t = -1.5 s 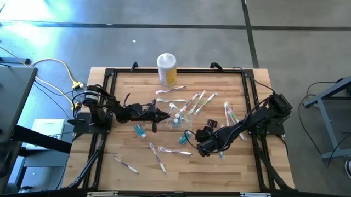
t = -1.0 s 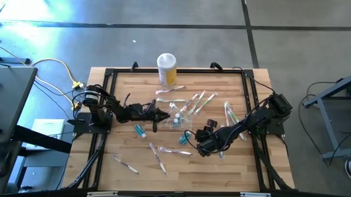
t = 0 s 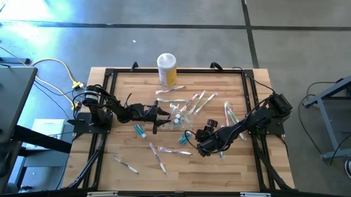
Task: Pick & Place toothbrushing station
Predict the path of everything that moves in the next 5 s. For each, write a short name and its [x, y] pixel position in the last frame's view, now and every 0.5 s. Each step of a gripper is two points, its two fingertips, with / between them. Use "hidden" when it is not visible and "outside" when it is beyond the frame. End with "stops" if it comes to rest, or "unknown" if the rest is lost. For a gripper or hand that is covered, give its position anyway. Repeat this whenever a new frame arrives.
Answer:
robot's left gripper: [171, 115]/[171, 121] [171, 114]/[171, 120] [166, 108]/[166, 114] [155, 113]/[155, 119] [155, 121]/[153, 127] [156, 127]/[153, 133] [159, 130]/[156, 135] stops
robot's right gripper: [200, 137]/[202, 131] [200, 136]/[202, 131] [208, 127]/[210, 124] [226, 115]/[228, 113] [224, 105]/[230, 101] [224, 102]/[231, 99] [223, 103]/[229, 101] [226, 102]/[226, 102] [218, 100]/[218, 100] [197, 104]/[197, 104] [176, 111]/[176, 111]

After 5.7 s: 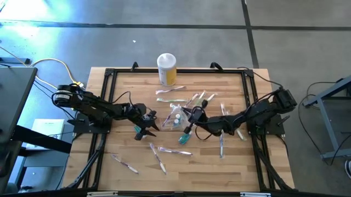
robot's left gripper: [159, 131]/[156, 136] [160, 131]/[157, 136] [160, 130]/[158, 135] [160, 130]/[158, 135] [160, 130]/[158, 135] [160, 130]/[158, 135] [160, 130]/[158, 135] [160, 130]/[158, 135] [160, 130]/[158, 135] [159, 133]/[157, 137] [157, 141]/[155, 145]
robot's right gripper: [181, 108]/[181, 108] [183, 110]/[183, 109] [182, 114]/[185, 109] [189, 112]/[195, 105] [198, 105]/[205, 100] [200, 106]/[207, 101] [200, 106]/[206, 102] [200, 105]/[207, 100] [200, 105]/[207, 101] [198, 106]/[205, 101] [195, 106]/[201, 101]

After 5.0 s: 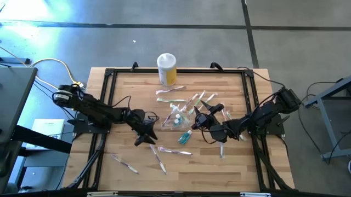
wrapped purple toothbrush: [158, 158] [158, 158] [158, 158] [160, 157] [163, 155] [165, 151] [161, 136] [165, 133] [169, 123] [170, 117] [169, 117]
robot's left gripper: [157, 141]/[155, 145] [156, 147]/[152, 152] [155, 143]/[152, 148] [155, 144]/[152, 149] [152, 149]/[152, 150] [153, 145]/[153, 145] [149, 131]/[148, 131] [155, 128]/[155, 128] [156, 120]/[156, 120] [149, 114]/[149, 114] [146, 112]/[146, 112]

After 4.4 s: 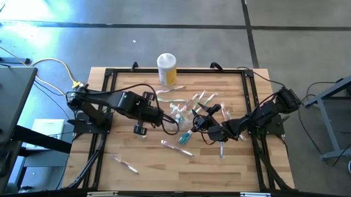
robot's left gripper: [152, 114]/[152, 115] [146, 113]/[146, 113] [147, 111]/[147, 111] [150, 113]/[150, 113] [153, 112]/[152, 112] [158, 110]/[157, 111] [164, 113]/[160, 116] [175, 113]/[170, 115] [165, 104]/[165, 111] [147, 137]/[145, 144] [144, 136]/[141, 142]

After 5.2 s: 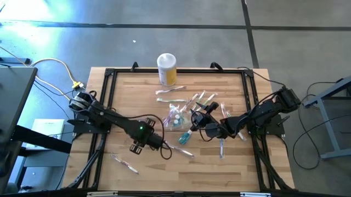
clear plastic bag with toiletries: [176, 119] [176, 119] [176, 119] [176, 119] [176, 119] [176, 119] [176, 119] [176, 119] [174, 123] [169, 133] [172, 131]
wrapped purple toothbrush: [172, 117] [172, 117] [172, 117] [172, 117] [172, 117] [172, 117] [172, 117] [172, 117] [170, 121] [165, 131] [168, 128]

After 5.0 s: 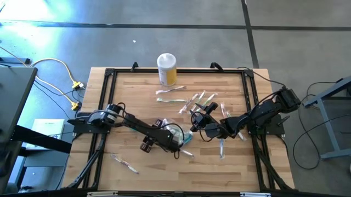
clear plastic bag with toiletries: [172, 131] [174, 126] [176, 121] stops
wrapped purple toothbrush: [168, 128] [171, 123] [173, 118] stops
robot's left gripper: [151, 130]/[148, 135] [150, 127]/[147, 132] [155, 125]/[153, 131] [153, 125]/[151, 131] [150, 130]/[148, 135] [144, 132]/[141, 137] [141, 126]/[138, 132] [142, 128]/[139, 134] [140, 130]/[138, 132] [143, 133]/[142, 136] [161, 149]/[160, 152]

